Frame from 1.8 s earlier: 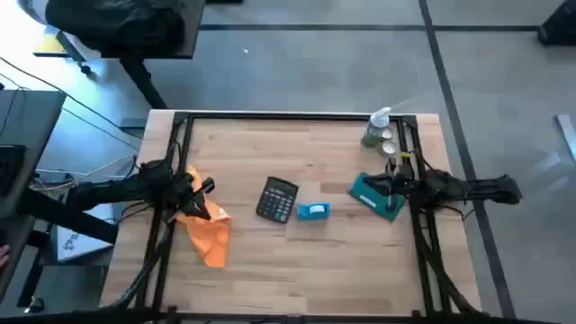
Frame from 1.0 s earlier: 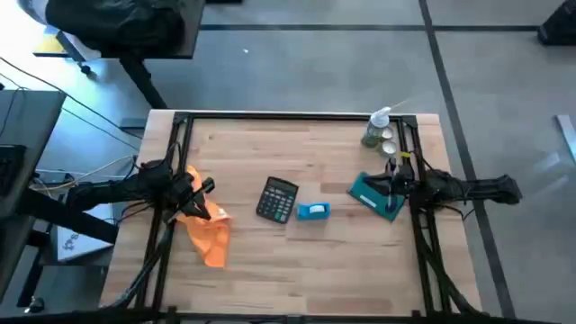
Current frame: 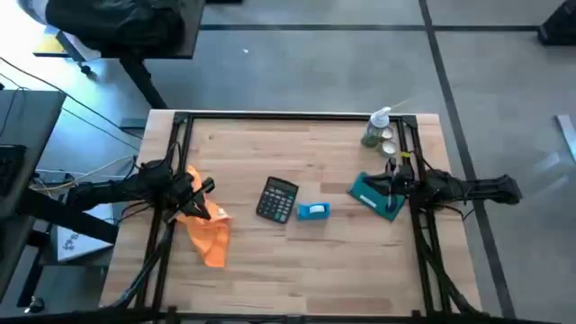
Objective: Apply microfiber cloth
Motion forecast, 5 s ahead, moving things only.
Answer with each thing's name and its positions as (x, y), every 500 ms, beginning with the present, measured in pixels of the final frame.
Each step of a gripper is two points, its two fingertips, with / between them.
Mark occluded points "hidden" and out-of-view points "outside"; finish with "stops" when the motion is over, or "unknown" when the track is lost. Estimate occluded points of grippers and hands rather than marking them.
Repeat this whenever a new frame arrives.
teal flat case: (376, 196) (376, 196) (376, 196) (376, 196) (376, 196) (376, 196) (376, 196) (376, 196) (376, 196) (376, 196) (358, 186)
left gripper: (211, 217)/(208, 220) (211, 217)/(208, 220) (208, 182)/(207, 185) (211, 154)/(211, 158) (237, 152)/(238, 163) (252, 166)/(253, 180) (254, 186)/(255, 199) (260, 202)/(262, 215) (278, 194)/(278, 203) (265, 173)/(266, 181) (255, 162)/(258, 168)
right gripper: (363, 178)/(363, 181) (363, 178)/(363, 181) (363, 178)/(363, 181) (363, 178)/(363, 181) (363, 178)/(363, 181) (363, 177)/(363, 180) (368, 170)/(368, 174) (357, 183)/(357, 187) (366, 193)/(364, 198) (369, 194)/(366, 199) (353, 182)/(350, 187)

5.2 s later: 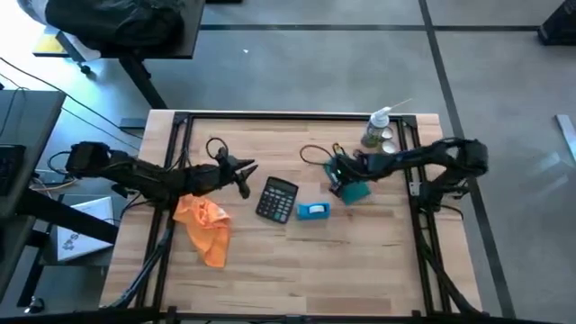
teal flat case: (347, 179) (311, 167) (309, 166) (310, 166) (311, 167) (309, 167) (308, 169) (310, 178) (316, 184) stops
left gripper: (255, 160)/(257, 166) (261, 148)/(264, 153) (275, 149)/(276, 154) (288, 147)/(289, 152) (289, 150)/(290, 155) (290, 157)/(290, 161) (287, 155)/(287, 157) (295, 155)/(295, 158) (303, 161)/(302, 164) (311, 162)/(309, 165) (309, 160)/(308, 163)
right gripper: (342, 174)/(339, 179) (308, 161)/(305, 167) (311, 165)/(314, 183) (326, 174)/(334, 197) (324, 173)/(332, 196) (321, 171)/(330, 194) (318, 164)/(324, 188) (319, 168)/(324, 190) (325, 173)/(331, 197) (328, 174)/(334, 198) (327, 188)/(331, 208)

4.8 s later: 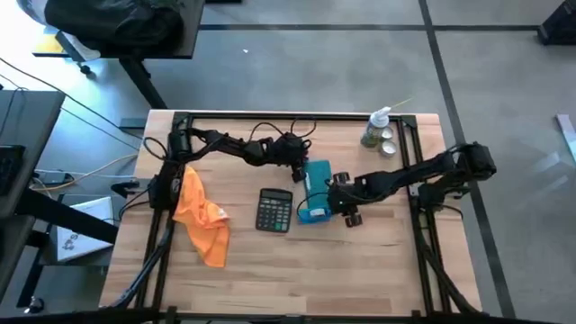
teal flat case: (318, 185) (320, 185) (319, 187) (320, 189) (320, 189) (322, 188) (323, 188) (324, 178) (329, 152) (308, 141) (311, 127)
left gripper: (309, 159)/(308, 162) (310, 161)/(308, 165) (314, 154)/(306, 170) (315, 152)/(304, 174) (315, 152)/(303, 176) (316, 153)/(304, 176) (316, 153)/(304, 176) (309, 150)/(301, 168) (292, 140)/(293, 147) (277, 134)/(275, 147) (276, 131)/(275, 148)
right gripper: (328, 182)/(333, 203) (325, 198)/(328, 215) (324, 199)/(328, 216) (328, 202)/(331, 218) (330, 206)/(333, 218) (329, 204)/(331, 212) (328, 199)/(328, 206) (329, 184)/(328, 190) (336, 153)/(335, 157) (324, 142)/(323, 146) (326, 132)/(325, 136)

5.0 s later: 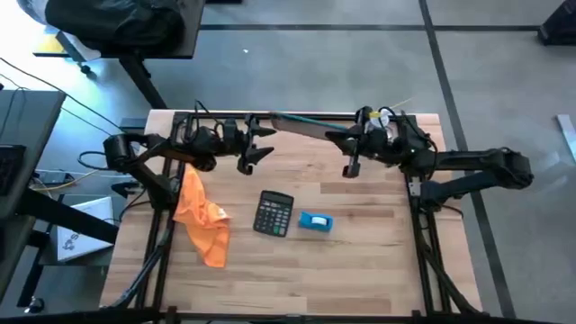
teal flat case: (311, 127) (317, 131) (305, 134) (288, 130) (283, 133) (282, 128) (277, 122) (255, 115) (267, 122) (269, 133) (271, 140)
left gripper: (276, 131)/(275, 148) (274, 117)/(265, 140) (265, 116)/(263, 140) (254, 121)/(251, 130) (251, 126)/(250, 131) (252, 120)/(251, 126) (250, 113)/(249, 119) (228, 107)/(227, 112) (249, 114)/(248, 120) (259, 124)/(259, 129) (266, 131)/(266, 135)
right gripper: (326, 132)/(325, 136) (333, 135)/(331, 140) (323, 135)/(321, 140) (306, 132)/(304, 137) (300, 134)/(298, 139) (298, 129)/(293, 137) (293, 119)/(286, 140) (293, 116)/(293, 137) (336, 117)/(331, 127) (350, 119)/(345, 131) (361, 121)/(355, 134)

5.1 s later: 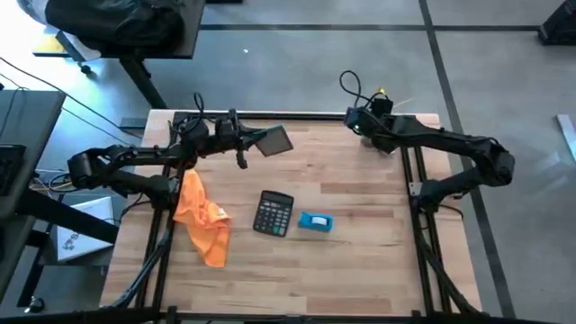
clear spray bottle: (375, 128) (375, 128) (376, 128) (378, 129) (380, 129) (380, 130) (379, 129) (374, 131) (366, 139) (337, 148) (323, 157)
right gripper: (362, 121)/(356, 135) (371, 118)/(361, 134) (379, 119)/(365, 134) (385, 118)/(369, 130) (389, 118)/(373, 125) (390, 120)/(374, 124) (388, 121)/(372, 123) (383, 125)/(368, 123) (375, 134)/(361, 129) (347, 146)/(333, 139) (333, 155)/(320, 147)

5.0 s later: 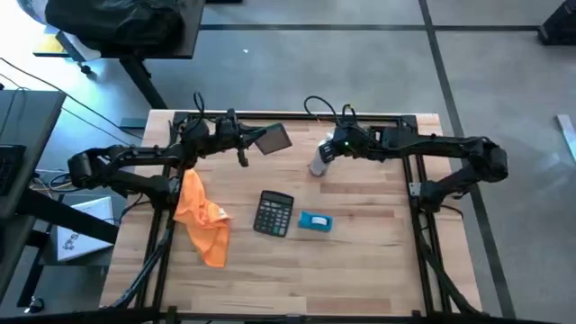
right gripper: (333, 155)/(320, 147) (332, 155)/(319, 147) (333, 155)/(319, 148) (335, 153)/(321, 150) (338, 152)/(325, 155) (342, 150)/(329, 159) (351, 150)/(338, 161) (360, 150)/(346, 164) (370, 154)/(355, 169) (373, 162)/(357, 181) (362, 157)/(349, 181)

